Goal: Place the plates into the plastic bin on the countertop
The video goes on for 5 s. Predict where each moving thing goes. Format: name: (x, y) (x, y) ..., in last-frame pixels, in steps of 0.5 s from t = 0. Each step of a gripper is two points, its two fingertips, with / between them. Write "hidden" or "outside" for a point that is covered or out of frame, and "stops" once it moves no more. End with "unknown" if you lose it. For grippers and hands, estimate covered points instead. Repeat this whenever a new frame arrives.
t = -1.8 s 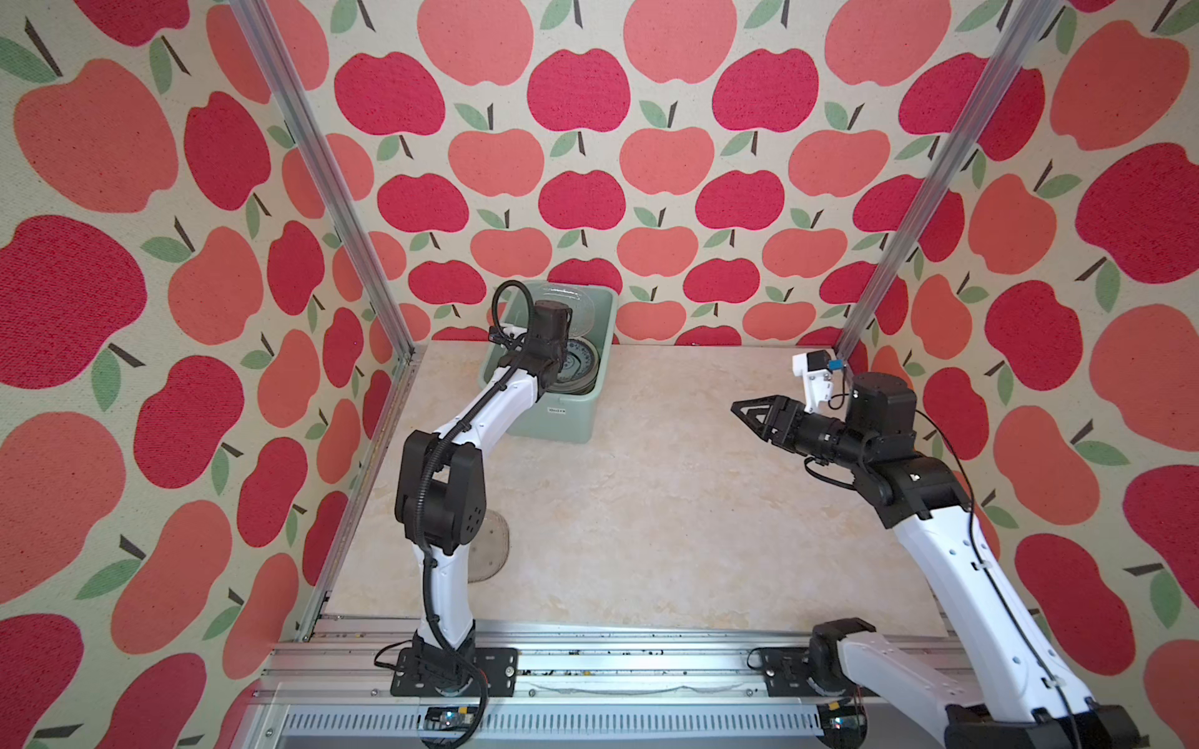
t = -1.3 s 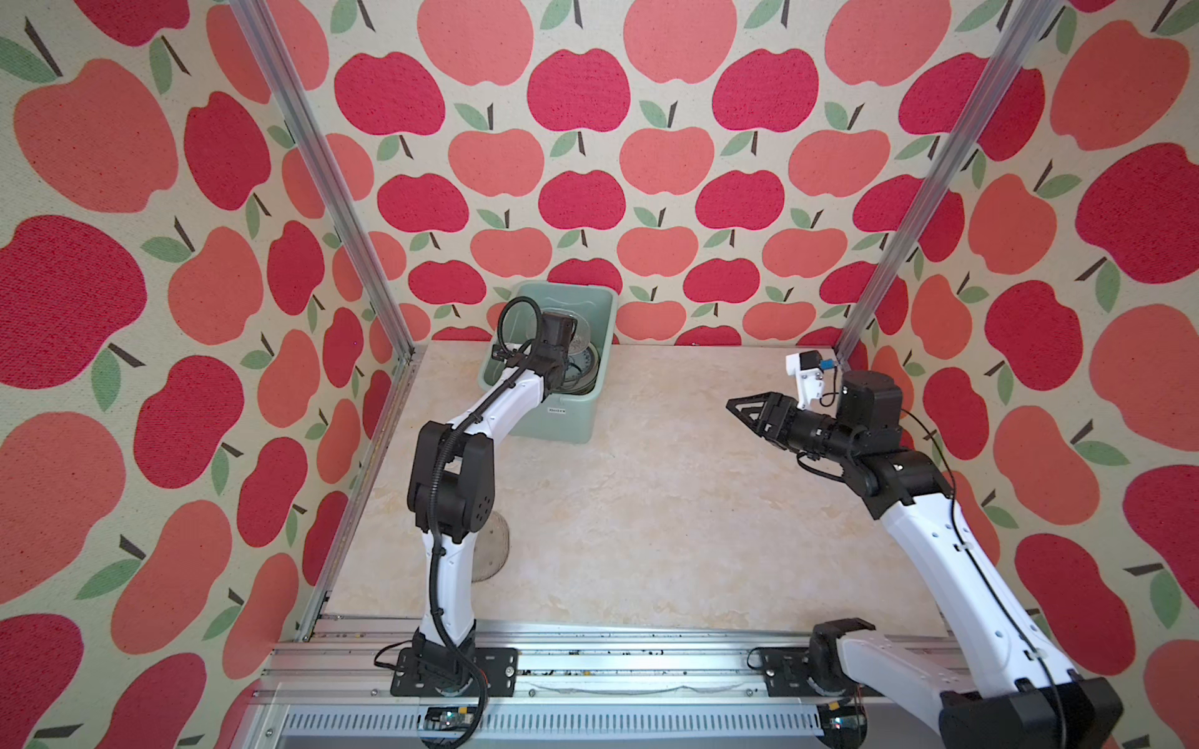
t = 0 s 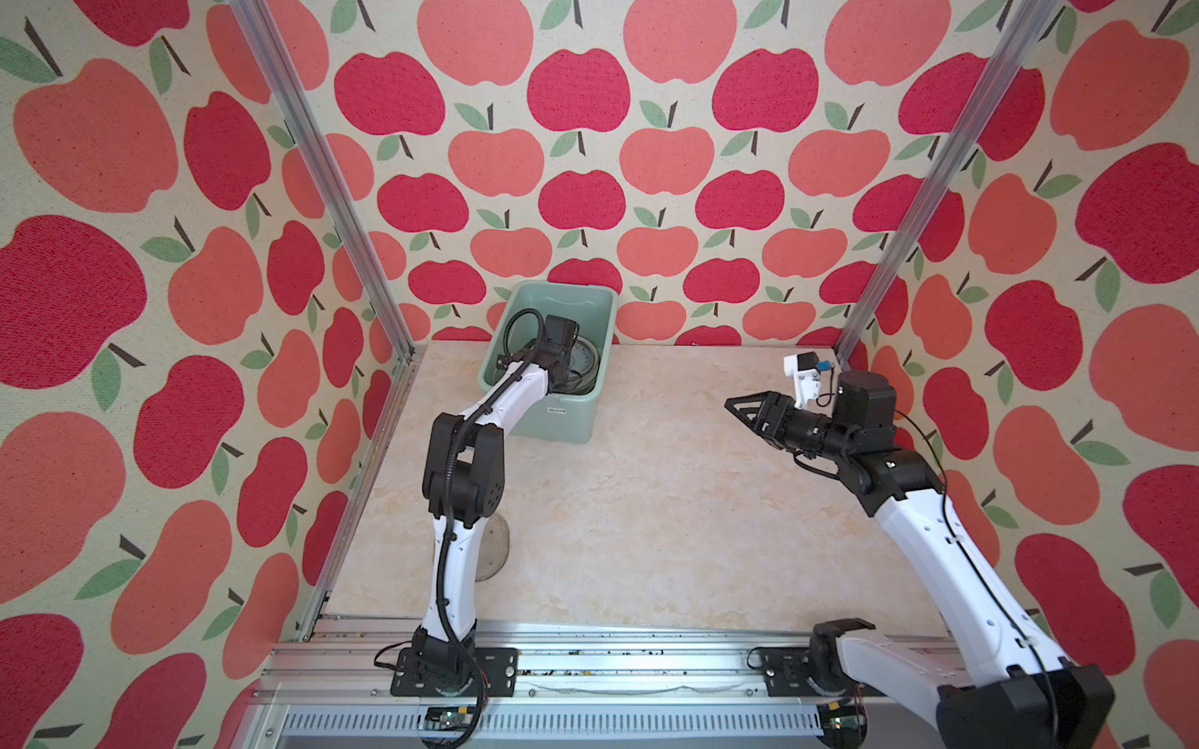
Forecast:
smoky translucent plate: (470, 545) (470, 545) (470, 545) (470, 545) (470, 545) (470, 545) (476, 534) (523, 513) (581, 494) (613, 495) (627, 494)
left gripper: (562, 358)/(562, 373) (558, 315)/(556, 337) (467, 389)/(457, 408) (455, 441)/(453, 457) (447, 483)/(450, 497) (452, 485)/(453, 498) (452, 482)/(453, 497) (464, 474)/(462, 491) (511, 471)/(504, 487) (568, 476)/(565, 488) (594, 477)/(594, 486)
right gripper: (725, 401)/(727, 408) (723, 401)/(725, 408) (635, 440)/(635, 448) (561, 487)/(561, 496) (503, 527)/(503, 538) (508, 541)/(506, 551) (511, 535)/(509, 541) (556, 516)/(555, 522) (615, 499)/(614, 505) (647, 500)/(647, 505) (660, 498)/(660, 504)

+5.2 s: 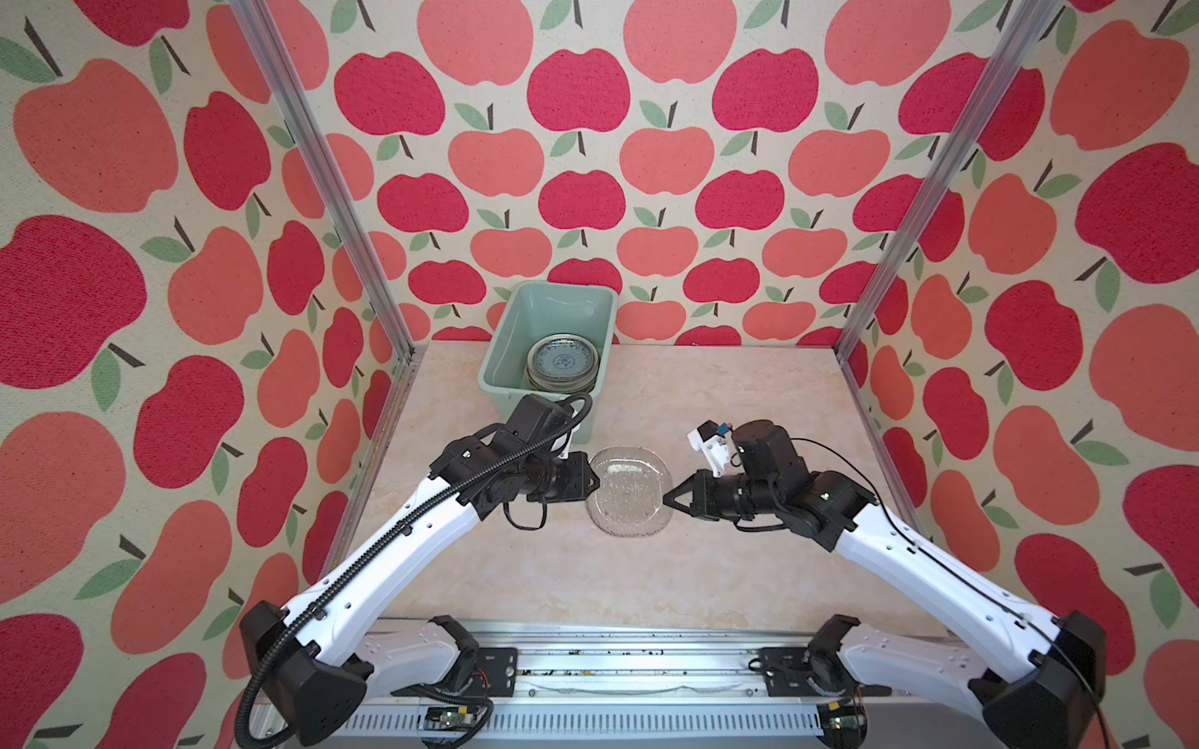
smoky translucent plate: (629, 491) (631, 487) (610, 429) (579, 351) (560, 314) (561, 336) (562, 358) stops
left gripper: (598, 477)/(598, 485) (599, 476)/(599, 481) (584, 426)/(584, 432) (560, 361)/(560, 368) (547, 329)/(547, 337) (552, 347)/(552, 355) (556, 365)/(556, 373) (556, 358)/(556, 373) (558, 316)/(556, 337) (527, 275)/(538, 306) (448, 409)/(463, 430)
right gripper: (663, 496)/(663, 502) (667, 491)/(667, 498) (685, 466)/(686, 474) (705, 443)/(707, 452) (719, 428)/(721, 437) (723, 424)/(725, 433) (727, 421)/(729, 429) (723, 418)/(725, 425) (738, 399)/(738, 406) (773, 387)/(773, 396) (784, 434)/(787, 466)

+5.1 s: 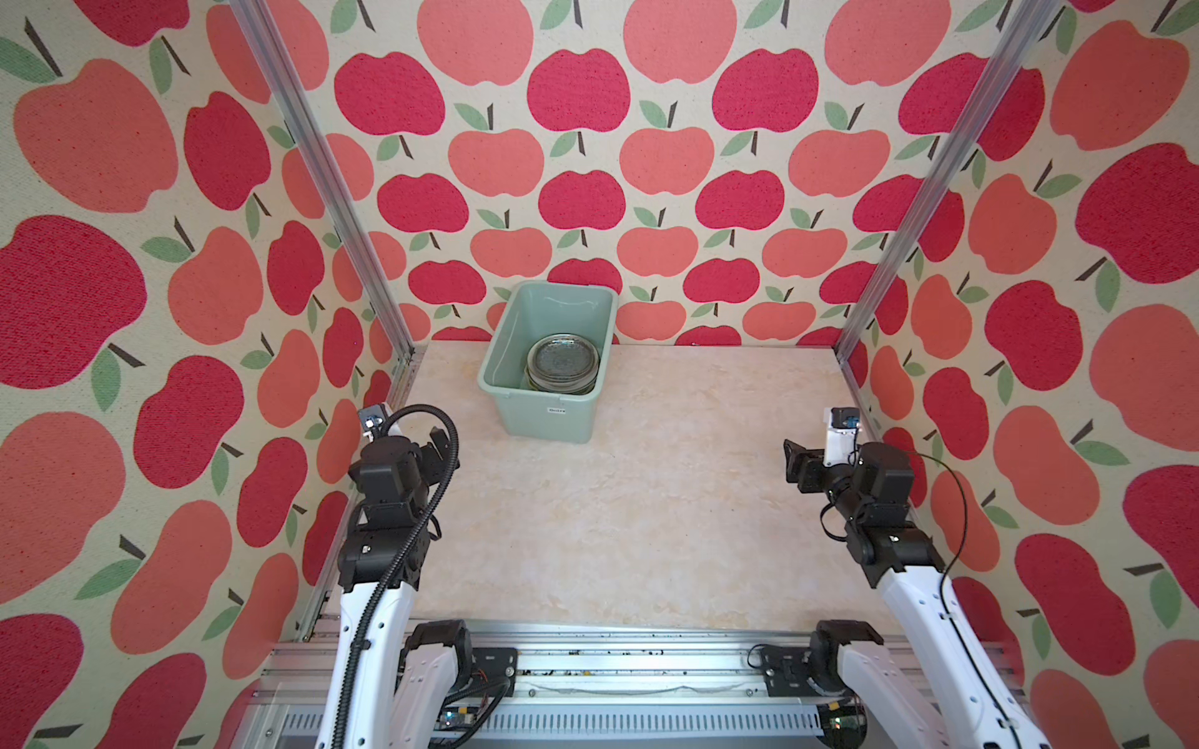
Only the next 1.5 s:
left gripper: (437, 431)/(452, 449) (446, 455)/(467, 470) (460, 452)/(479, 466) (475, 450)/(492, 463)
right gripper: (785, 442)/(789, 477) (774, 464)/(774, 496) (766, 456)/(767, 489) (759, 448)/(761, 482)

